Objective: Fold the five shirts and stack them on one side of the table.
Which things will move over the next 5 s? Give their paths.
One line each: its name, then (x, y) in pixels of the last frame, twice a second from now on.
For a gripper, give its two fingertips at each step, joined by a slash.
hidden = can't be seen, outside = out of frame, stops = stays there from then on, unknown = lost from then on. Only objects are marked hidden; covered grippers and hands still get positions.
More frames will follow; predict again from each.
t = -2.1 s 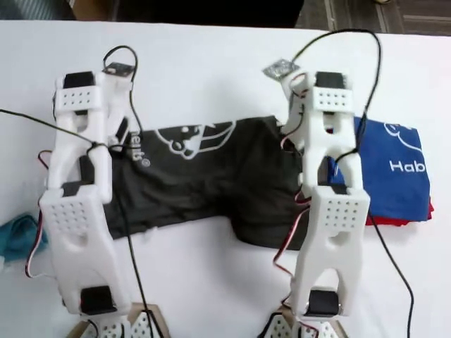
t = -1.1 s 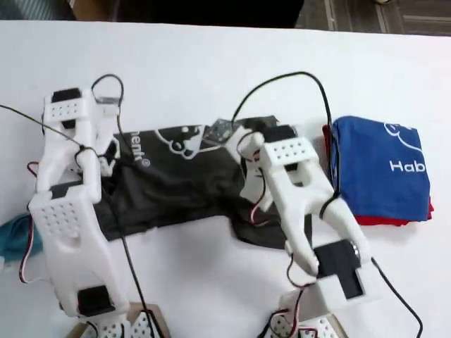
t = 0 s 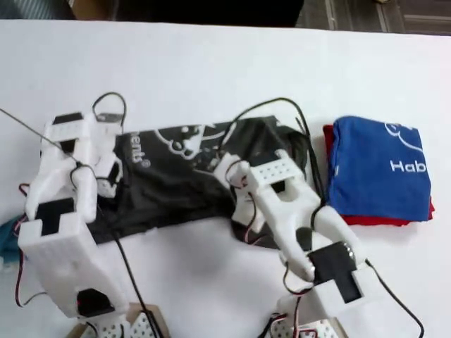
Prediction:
right gripper: (252, 233)/(266, 225) (247, 232)/(262, 224) (244, 233)/(259, 224) (246, 237)/(261, 229) (248, 242)/(262, 233) (248, 243)/(262, 234) (251, 245)/(262, 237) (255, 250)/(263, 243) (258, 252)/(264, 247) (259, 254)/(265, 249) (256, 247)/(261, 243)

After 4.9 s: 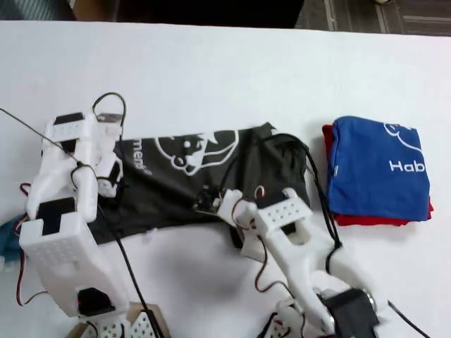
black shirt with white print: (199, 185) (199, 183) (196, 179) (193, 174) (190, 169) stops
left gripper: (116, 200)/(109, 201) (116, 200)/(109, 201) (116, 200)/(109, 201) (116, 200)/(109, 201) (116, 200)/(109, 201) (116, 200)/(109, 201) (113, 191)/(104, 192) (110, 179)/(96, 180) (105, 176)/(85, 178) (101, 181)/(80, 184) (105, 183)/(91, 185)
right gripper: (256, 249)/(261, 245) (255, 238)/(261, 234) (254, 211)/(259, 207) (252, 175)/(258, 171) (250, 140)/(256, 136) (250, 132)/(259, 126) (252, 151)/(264, 142) (255, 160)/(271, 149) (261, 162)/(277, 151) (264, 167)/(280, 156) (266, 168)/(282, 157)

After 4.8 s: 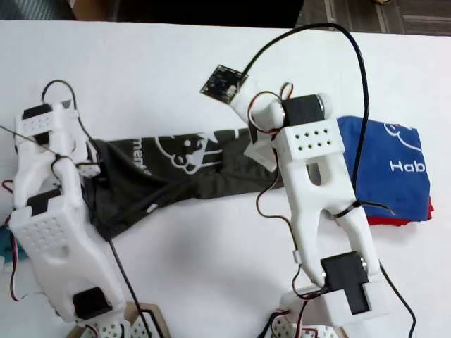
black shirt with white print: (190, 171) (190, 171) (148, 176) (176, 169) (201, 169) (206, 169) stops
left gripper: (102, 182)/(82, 185) (108, 184)/(101, 185) (49, 169)/(42, 171) (128, 140)/(121, 141) (219, 155)/(213, 154) (240, 159)/(233, 157) (243, 160)/(236, 158) (245, 157)/(230, 152) (205, 142)/(185, 138) (124, 129)/(103, 129) (78, 143)/(57, 144)
right gripper: (264, 168)/(280, 156) (268, 168)/(285, 157) (268, 174)/(285, 164) (293, 181)/(313, 177) (320, 183)/(340, 184) (329, 183)/(349, 186) (334, 183)/(354, 186) (334, 183)/(354, 186) (313, 182)/(333, 182) (268, 179)/(287, 174) (235, 179)/(252, 170)

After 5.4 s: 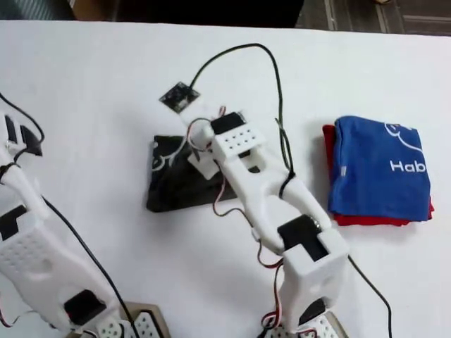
black shirt with white print: (206, 170) (206, 170) (206, 170) (206, 170) (207, 170) (207, 174) (208, 175) (208, 177) stops
right gripper: (209, 178)/(224, 166) (213, 180)/(228, 168) (218, 165)/(234, 154) (221, 156)/(237, 145) (218, 170)/(231, 160) (226, 189)/(238, 180) (226, 192)/(238, 183) (226, 195)/(238, 187) (231, 182)/(245, 172) (246, 168)/(261, 158) (256, 170)/(269, 161)

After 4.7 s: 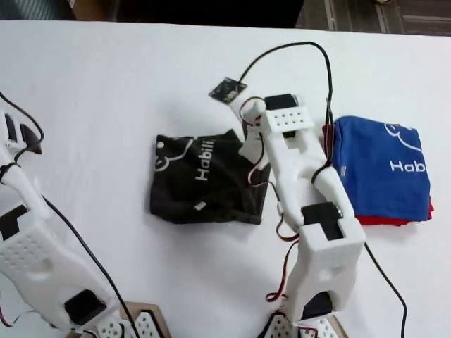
right gripper: (256, 167)/(270, 157) (256, 172)/(268, 164) (254, 179)/(261, 174) (249, 154)/(256, 149) (247, 134)/(256, 128) (248, 125)/(263, 115) (213, 143)/(229, 132) (206, 146)/(216, 132) (197, 152)/(206, 136) (196, 162)/(204, 146) (196, 175)/(204, 161)

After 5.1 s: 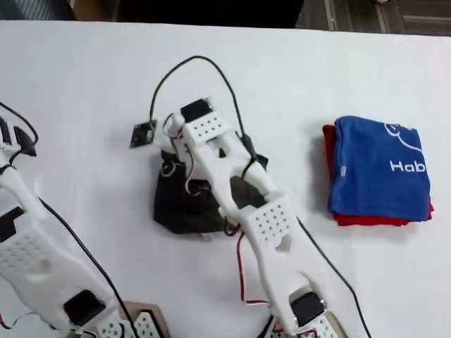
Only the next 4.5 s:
black shirt with white print: (210, 187) (210, 187) (210, 187) (214, 189) (227, 196) (236, 186) (245, 181) (255, 176) (267, 170) (280, 161)
left gripper: (36, 156)/(15, 158) (36, 156)/(15, 158) (36, 156)/(15, 158) (36, 156)/(15, 158) (63, 160)/(42, 162) (172, 176)/(153, 175) (196, 174)/(183, 172) (219, 171)/(211, 169) (238, 163)/(231, 161) (254, 151)/(247, 149)
right gripper: (197, 177)/(204, 164) (198, 163)/(206, 149) (198, 167)/(205, 157) (206, 168)/(210, 162) (232, 169)/(237, 164) (247, 160)/(252, 156) (257, 157)/(263, 153) (266, 153)/(272, 150) (272, 148)/(279, 144) (287, 134)/(293, 130)

